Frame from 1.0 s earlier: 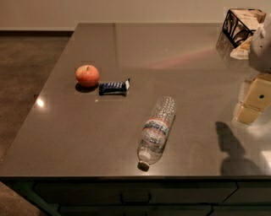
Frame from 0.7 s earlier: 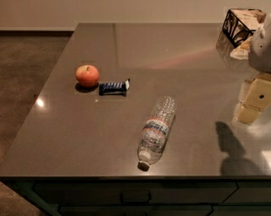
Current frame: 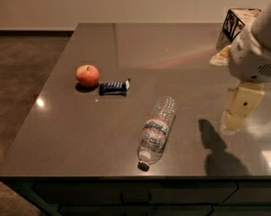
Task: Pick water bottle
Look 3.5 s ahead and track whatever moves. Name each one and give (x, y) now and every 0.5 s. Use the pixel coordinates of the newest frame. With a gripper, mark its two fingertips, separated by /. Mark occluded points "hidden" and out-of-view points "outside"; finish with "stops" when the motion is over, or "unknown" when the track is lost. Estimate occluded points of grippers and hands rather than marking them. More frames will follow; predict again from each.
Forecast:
clear plastic water bottle: (157, 127) (157, 127) (157, 127) (157, 127) (157, 127) (155, 124) (156, 115) (159, 108)
robot gripper: (211, 62)/(227, 132) (175, 79)/(211, 147) (148, 91)/(197, 149) (129, 101)/(185, 150) (124, 112)/(175, 153) (127, 123)/(163, 152) (134, 120)/(156, 141) (137, 114)/(155, 134)

